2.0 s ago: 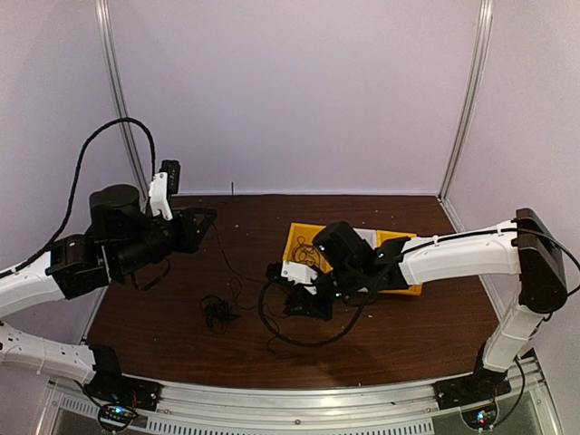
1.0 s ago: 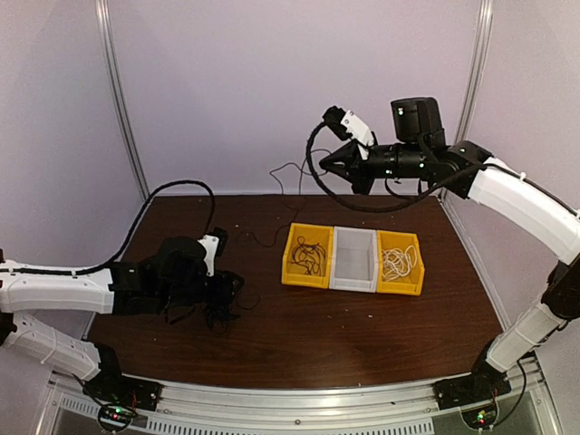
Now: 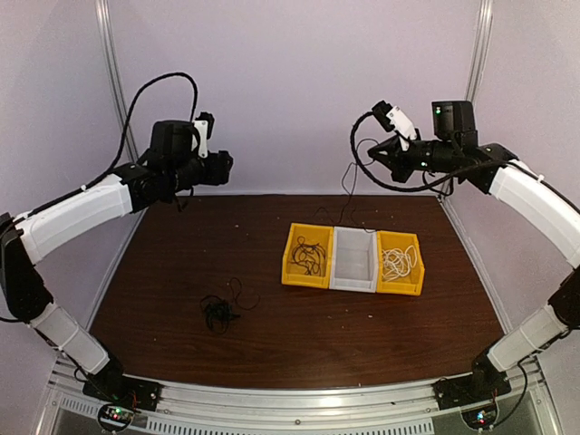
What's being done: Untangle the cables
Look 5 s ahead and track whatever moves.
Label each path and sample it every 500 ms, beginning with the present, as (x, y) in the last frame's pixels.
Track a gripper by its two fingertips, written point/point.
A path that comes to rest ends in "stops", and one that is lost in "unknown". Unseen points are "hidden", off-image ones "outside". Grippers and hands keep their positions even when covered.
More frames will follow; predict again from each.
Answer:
thin black cable: (350, 188) (354, 206) (363, 230) (364, 239) (360, 245) (354, 257) (350, 261) (352, 263) (358, 263) stops
robot's left gripper: (210, 161)/(233, 163) (200, 180)/(223, 183) (193, 170)/(216, 172) (193, 170)/(216, 173) (193, 171)/(217, 173) (196, 174)/(220, 177) (198, 174)/(222, 177) (199, 174)/(222, 177) (198, 174)/(222, 177) (210, 181)/(234, 187) (206, 236)/(227, 240)
robot's right gripper: (370, 153)/(370, 153) (380, 185)/(380, 185) (393, 199)/(393, 199) (404, 203)/(404, 203) (396, 221)/(396, 221) (368, 237)/(368, 237) (353, 257)/(353, 257) (350, 265)/(350, 265) (357, 271)/(363, 262) (371, 254)/(378, 241) (360, 248)/(366, 235)

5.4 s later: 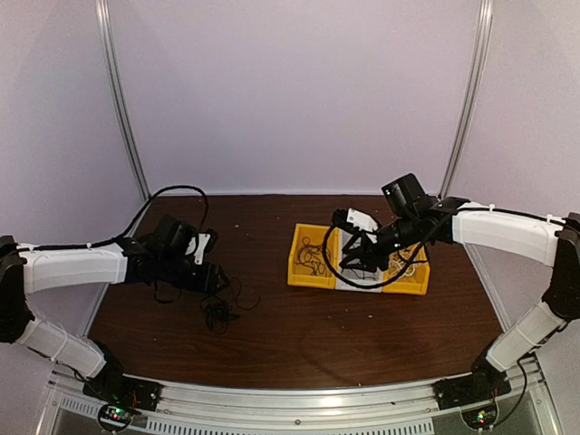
thin black cable: (228, 304) (228, 304) (229, 304) (239, 288) (250, 252) (225, 244) (229, 234) (237, 235) (235, 223) (225, 202) (187, 158)
knotted black cable: (218, 314) (218, 314) (218, 314) (231, 302) (253, 276) (219, 282) (226, 268) (241, 277) (254, 284) (260, 285) (229, 259)
robot's left gripper: (214, 282)/(229, 284) (231, 297)/(244, 300) (235, 295)/(243, 297) (238, 296)/(239, 296) (239, 230)/(239, 230) (228, 219)/(228, 219) (229, 210)/(229, 210) (236, 204)/(236, 204) (218, 166)/(219, 166) (198, 134)/(199, 134) (150, 53)/(150, 53)
robot's right gripper: (341, 266)/(343, 252) (349, 278)/(352, 263) (348, 275)/(351, 259) (348, 274)/(351, 258) (348, 272)/(352, 257) (303, 228)/(307, 215) (251, 256)/(255, 241) (221, 248)/(225, 238) (241, 282)/(241, 281) (249, 295)/(251, 287) (261, 309)/(262, 304)

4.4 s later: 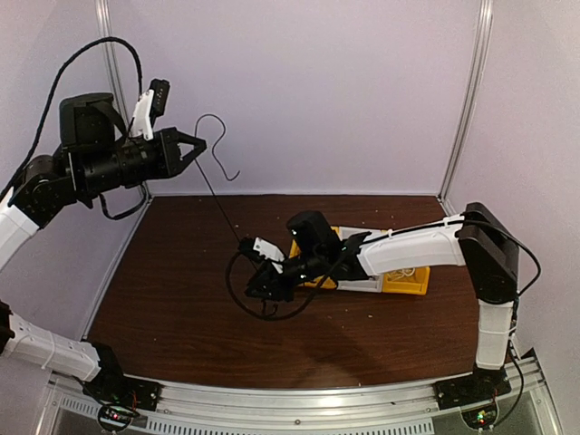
thin black cable: (230, 208) (192, 160) (155, 145) (179, 195) (212, 223) (214, 244) (210, 248) (202, 233) (90, 123) (159, 154) (184, 231)
knotted black cable: (264, 289) (239, 261) (161, 243) (188, 282) (236, 291) (237, 292) (235, 293) (238, 291) (252, 311) (262, 319) (264, 320)
robot's left gripper: (203, 144)/(203, 144) (155, 59)/(155, 59) (146, 52)/(146, 52) (163, 103)/(163, 103) (190, 150)/(190, 150) (188, 201)/(188, 201) (182, 205)/(183, 205) (180, 192)/(180, 192) (98, 43)/(98, 43) (151, 93)/(152, 93) (184, 173)/(184, 173)
robot's right gripper: (248, 294)/(250, 286) (260, 308)/(261, 301) (267, 316)/(267, 316) (277, 282)/(274, 264) (300, 283)/(284, 268) (272, 291)/(274, 277) (244, 292)/(250, 276) (245, 291)/(245, 290) (268, 308)/(268, 308) (277, 305)/(279, 292) (297, 270)/(301, 253)

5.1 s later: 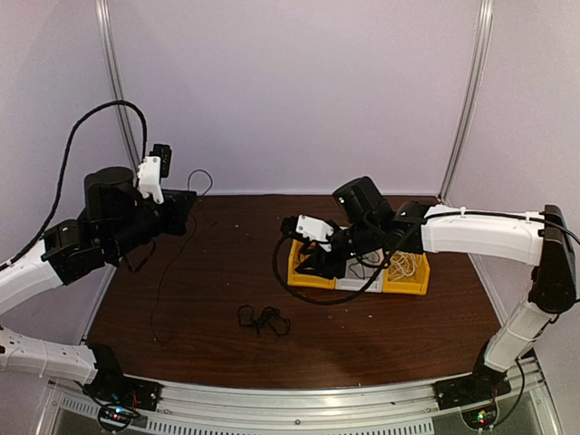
thin black cable: (179, 251) (205, 246) (228, 225) (228, 220) (228, 214) (226, 210) (274, 242) (325, 221) (345, 220) (355, 230) (357, 238)
robot's left gripper: (194, 195)/(194, 195) (201, 198)/(201, 198) (219, 173)/(219, 173) (225, 159)/(225, 159) (221, 152)/(221, 152) (216, 157)/(217, 157) (189, 182)/(214, 182) (202, 176)/(229, 181) (187, 188)/(213, 193) (181, 177)/(208, 181) (180, 177)/(207, 181)
robot's right gripper: (297, 271)/(301, 253) (278, 258)/(282, 241) (250, 234)/(255, 218) (237, 238)/(241, 225) (227, 233)/(228, 227) (229, 226)/(229, 226) (297, 190)/(297, 190) (336, 179)/(336, 179) (365, 182)/(365, 182) (375, 199)/(375, 199) (377, 200)/(377, 199)

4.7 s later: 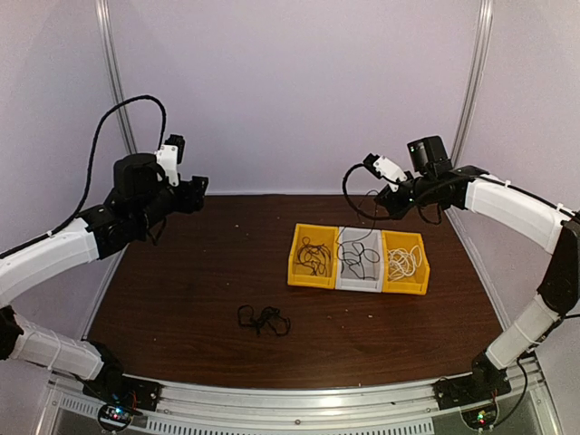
thin black cable: (359, 236) (356, 240) (352, 245) (356, 244) (370, 246) (364, 254) (359, 261) stops
robot's right gripper: (377, 200)/(377, 200) (376, 204)/(376, 204) (378, 227)/(378, 227) (392, 225)/(392, 225) (401, 218)/(401, 218) (369, 236)/(369, 236) (361, 250)/(362, 250) (364, 249)/(369, 242) (369, 262)/(374, 249) (354, 291)/(356, 278) (353, 274)/(353, 274)

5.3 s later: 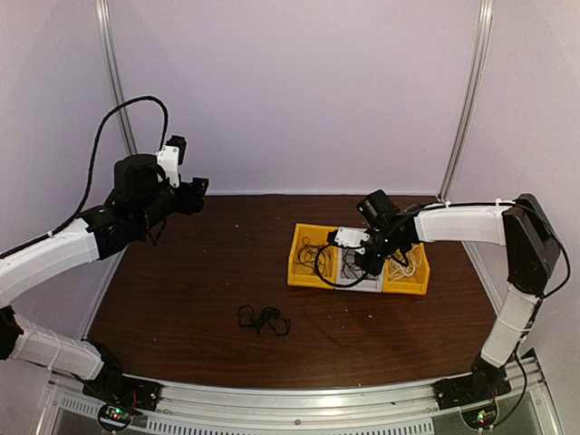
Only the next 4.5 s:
knotted black cable: (264, 320) (264, 320) (264, 320) (264, 320) (264, 320) (264, 320) (264, 320) (266, 310) (269, 293) (272, 281)
robot's left gripper: (180, 178)/(207, 182) (182, 178)/(208, 182) (185, 182)/(212, 187) (190, 203)/(214, 208) (196, 286)/(214, 286) (212, 303)/(229, 303) (222, 311)/(236, 312) (239, 308)/(246, 309) (248, 304)/(249, 305) (254, 297)/(254, 297)
robot's right gripper: (358, 263)/(358, 263) (358, 264)/(360, 260) (361, 255)/(365, 243) (330, 270)/(331, 255) (292, 318)/(290, 304) (279, 334)/(277, 319) (274, 334)/(273, 321) (272, 328)/(272, 327) (278, 282)/(278, 281) (323, 234)/(323, 233)

